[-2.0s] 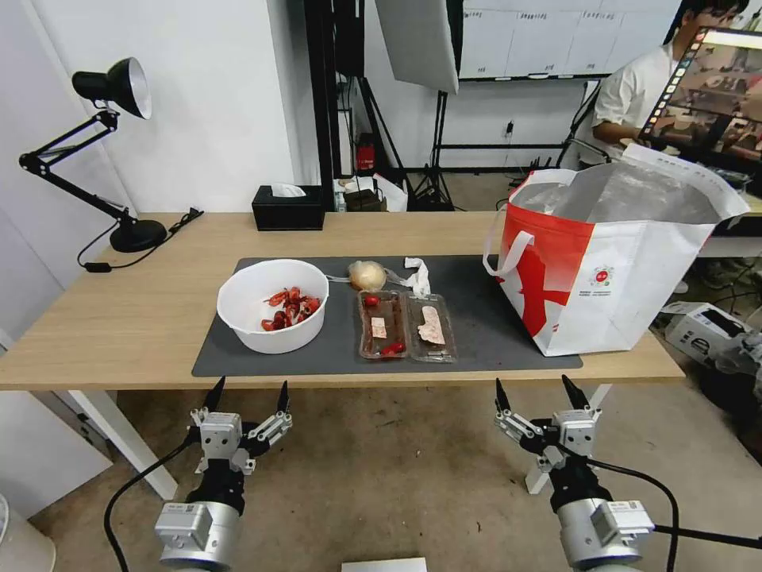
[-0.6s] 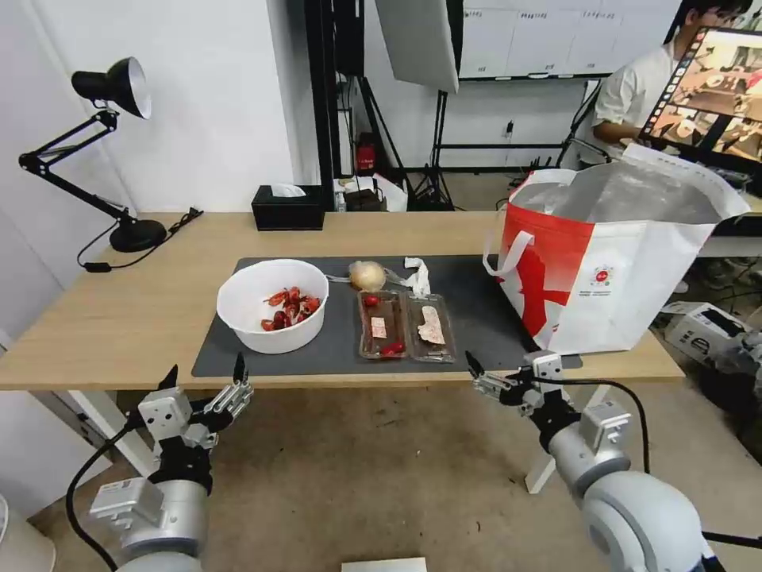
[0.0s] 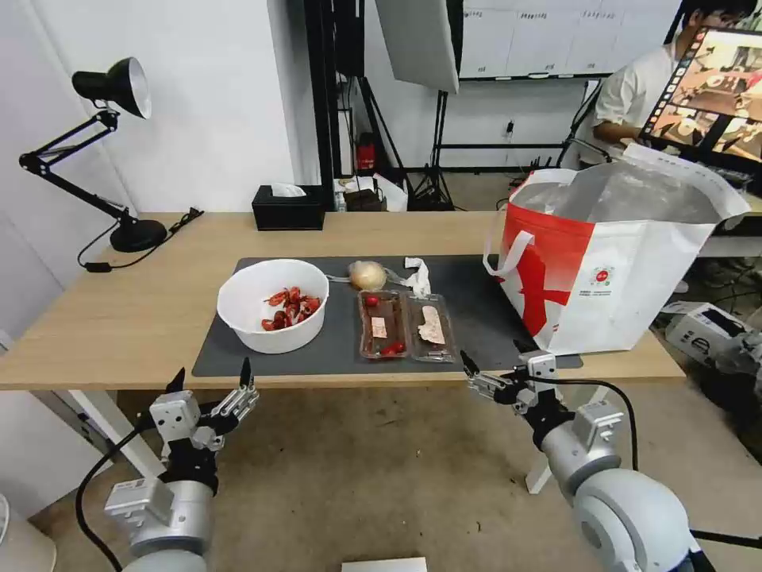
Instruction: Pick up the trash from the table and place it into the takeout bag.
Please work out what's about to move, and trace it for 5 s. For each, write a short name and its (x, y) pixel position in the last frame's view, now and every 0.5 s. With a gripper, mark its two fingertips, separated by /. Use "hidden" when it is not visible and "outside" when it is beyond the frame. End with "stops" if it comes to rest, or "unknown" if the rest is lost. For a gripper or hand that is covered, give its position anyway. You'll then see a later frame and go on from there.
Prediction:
clear plastic clamshell box: (406, 326) (406, 326) (406, 326) (406, 326) (406, 326) (407, 321) (403, 317) (395, 318) (388, 319) stops
robot's left gripper: (181, 373)/(247, 360) (190, 366)/(254, 357) (189, 380)/(252, 371) (182, 384)/(246, 375) (188, 385)/(250, 377) (189, 387)/(251, 379) (187, 389)/(249, 380) (185, 391)/(247, 382) (182, 387)/(244, 378) (178, 385)/(240, 375) (192, 376)/(249, 364)
robot's right gripper: (517, 343)/(463, 353) (483, 356)/(460, 320) (432, 375)/(418, 332) (421, 369)/(406, 327) (424, 366)/(409, 323) (424, 360)/(410, 318) (441, 322)/(422, 285) (391, 327)/(368, 293) (395, 294)/(366, 269) (383, 231)/(346, 246) (359, 270)/(348, 277)

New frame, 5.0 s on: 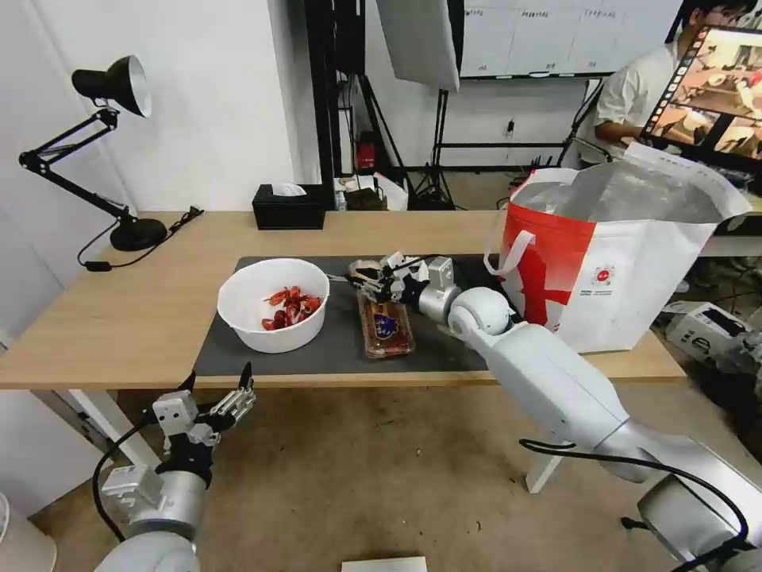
robot's left gripper: (192, 376)/(249, 364) (219, 358)/(271, 350) (287, 357)/(319, 339) (308, 356)/(329, 330) (314, 344)/(336, 318) (333, 347)/(360, 323) (349, 340)/(379, 318) (361, 333)/(392, 313) (368, 335)/(391, 320) (372, 328)/(378, 324) (375, 319)/(376, 319)
robot's right gripper: (359, 270)/(348, 277) (367, 287)/(367, 287) (378, 291)/(378, 291) (378, 290)/(378, 290) (370, 288)/(370, 289) (375, 283)/(375, 283) (383, 284)/(383, 284) (389, 283)/(388, 283) (386, 284)/(386, 284) (385, 278)/(385, 279) (389, 269)/(389, 269)

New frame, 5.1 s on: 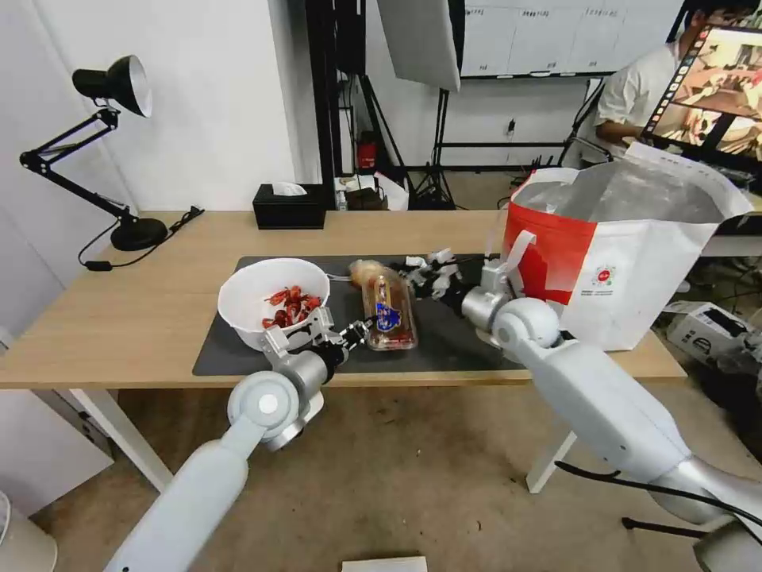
clear plastic clamshell box: (388, 310) (374, 252) (433, 208) (510, 168) (576, 137) (600, 145) hidden hidden hidden hidden hidden
robot's left gripper: (375, 310)/(375, 310) (358, 253)/(358, 253) (383, 193)/(383, 193) (493, 149)/(494, 149) (566, 145)/(566, 145) (577, 168)/(577, 168) (564, 156)/(590, 164) (469, 153)/(522, 167) (326, 221)/(377, 243) (257, 302)/(311, 321) (242, 364)/(295, 377)
robot's right gripper: (404, 258)/(404, 258) (476, 273)/(476, 273) (522, 340)/(510, 343) (559, 380)/(516, 387) (560, 391)/(508, 402) (559, 388)/(507, 398) (552, 388)/(501, 398) (550, 381)/(499, 392) (537, 366)/(487, 376) (541, 362)/(491, 372) (536, 376)/(486, 389)

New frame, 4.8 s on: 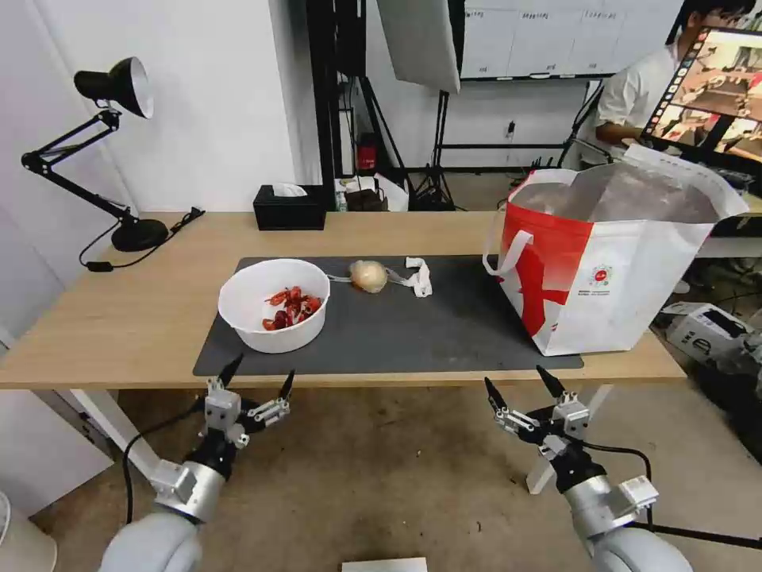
robot's left gripper: (240, 355)/(294, 371) (250, 375)/(302, 389) (250, 377)/(301, 391) (251, 378)/(302, 393) (254, 376)/(305, 392) (252, 374)/(304, 389) (244, 373)/(296, 387) stops
robot's right gripper: (538, 367)/(488, 379) (534, 385)/(484, 400) (533, 387)/(483, 402) (533, 388)/(483, 403) (516, 381)/(468, 400) (475, 305)/(430, 327) (449, 270)/(404, 275) (447, 258)/(406, 255) (445, 262)/(405, 261) (447, 277)/(407, 274) (438, 280)/(417, 278)

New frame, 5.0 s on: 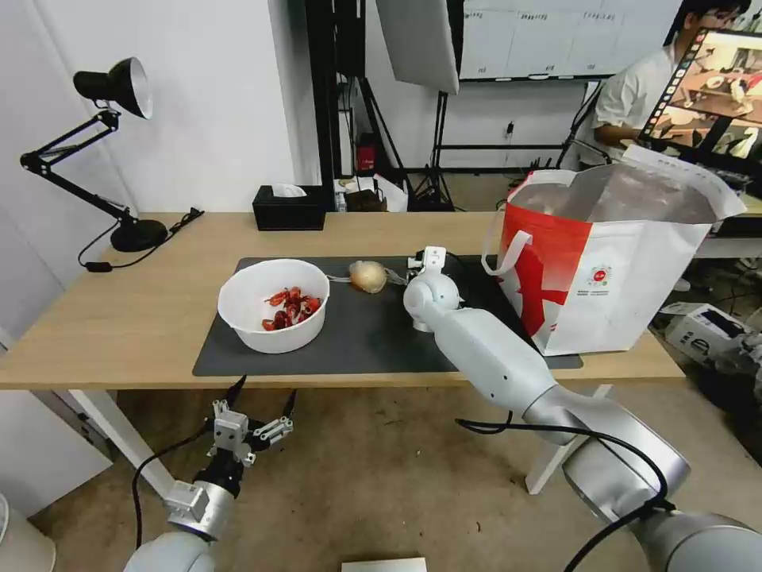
crumpled white tissue: (419, 276) (413, 255) (420, 211) (544, 141) (583, 166) hidden hidden hidden hidden hidden hidden
robot's left gripper: (243, 378)/(295, 392) (243, 379)/(295, 393) (244, 380)/(296, 393) (245, 379)/(298, 392) (252, 378)/(304, 391) (251, 376)/(303, 389) (248, 373)/(301, 385) (241, 371)/(294, 383) (240, 381)/(292, 392) (238, 397)/(290, 407) (235, 396)/(288, 406)
robot's right gripper: (438, 280)/(417, 278) (418, 258)/(418, 258) (427, 215)/(426, 215) (550, 151)/(550, 151) (595, 174)/(590, 173) (612, 172)/(574, 169) (612, 172)/(551, 163) (547, 197)/(495, 197) (522, 297)/(472, 311) (513, 374)/(464, 386) (514, 379)/(465, 389)

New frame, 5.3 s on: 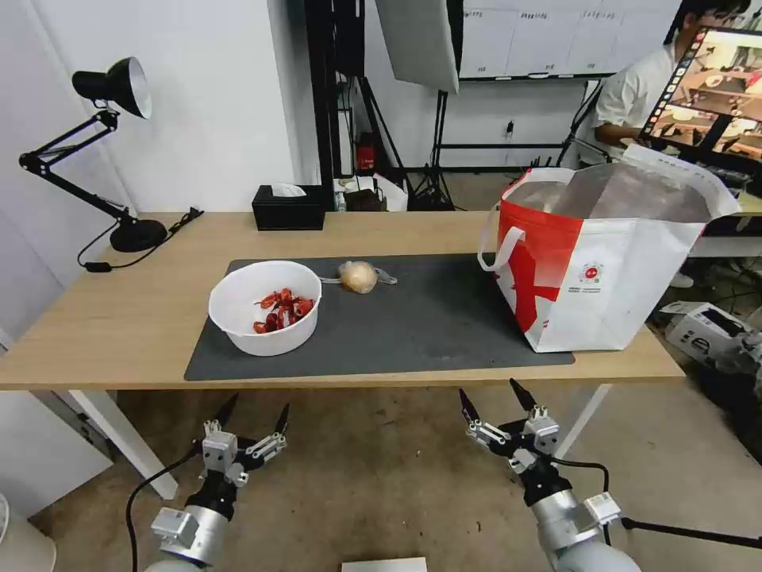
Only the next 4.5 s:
round beige bun: (358, 276) (358, 276) (358, 276) (358, 276) (358, 276) (358, 275) (364, 265) (397, 227) (475, 168) (535, 139)
clear plastic spoon: (360, 279) (360, 279) (360, 279) (360, 279) (360, 279) (359, 279) (363, 271) (395, 233) (473, 176) (533, 149)
robot's left gripper: (235, 396)/(288, 406) (234, 392)/(287, 402) (231, 393)/(285, 402) (217, 400)/(272, 408) (215, 401)/(270, 409) (216, 397)/(271, 405) (218, 397)/(272, 405) (218, 400)/(273, 408) (222, 397)/(278, 406) (236, 390)/(292, 402)
robot's right gripper: (511, 381)/(462, 391) (488, 316)/(441, 330) (430, 273)/(390, 286) (377, 246)/(339, 257) (371, 257)/(334, 269) (373, 264)/(338, 276) (367, 266)/(351, 271) (393, 220)/(389, 221) (472, 165)/(467, 166) (570, 126)/(564, 126)

